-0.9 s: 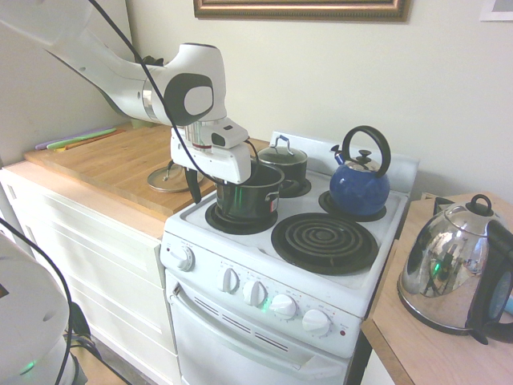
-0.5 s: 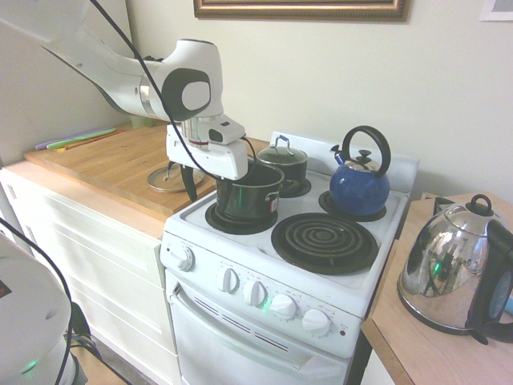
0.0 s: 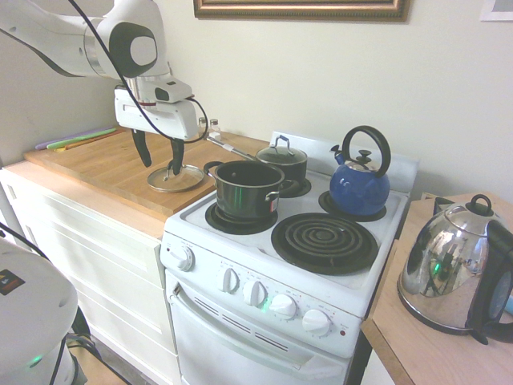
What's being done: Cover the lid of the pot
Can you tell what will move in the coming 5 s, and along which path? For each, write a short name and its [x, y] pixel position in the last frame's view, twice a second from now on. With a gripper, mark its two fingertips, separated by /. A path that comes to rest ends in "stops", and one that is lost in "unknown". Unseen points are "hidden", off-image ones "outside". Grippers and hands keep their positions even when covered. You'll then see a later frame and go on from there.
glass pot lid with black handle: [176, 177] [176, 177] [176, 177] [176, 177] [176, 177] [177, 178] [175, 168] [183, 147] [214, 139] [241, 149] [253, 169]
robot gripper with black fingers: [148, 166]/[176, 174] [154, 163]/[179, 171] [160, 160]/[182, 168] [166, 162]/[187, 169] [168, 166]/[182, 171] [172, 170]/[180, 173] [171, 160]/[177, 162] [178, 140]/[185, 142] [209, 130]/[216, 133] [237, 140]/[244, 143] [250, 159]/[257, 162]

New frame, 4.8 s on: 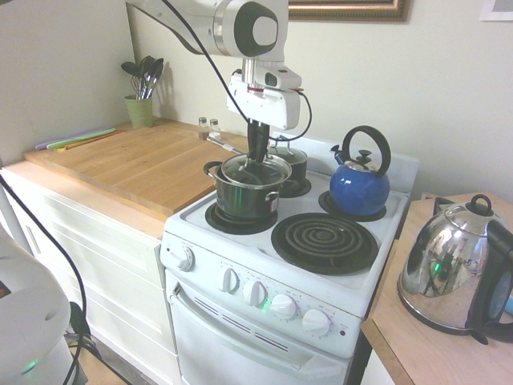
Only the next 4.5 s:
robot gripper with black fingers: [252, 160]/[260, 162] [246, 159]/[254, 162] [245, 157]/[252, 161] [248, 158]/[256, 161] [247, 159]/[255, 162] [245, 158]/[253, 161] [246, 160]/[253, 163] [246, 161]/[254, 164] [232, 146]/[246, 151] [217, 132]/[238, 138]

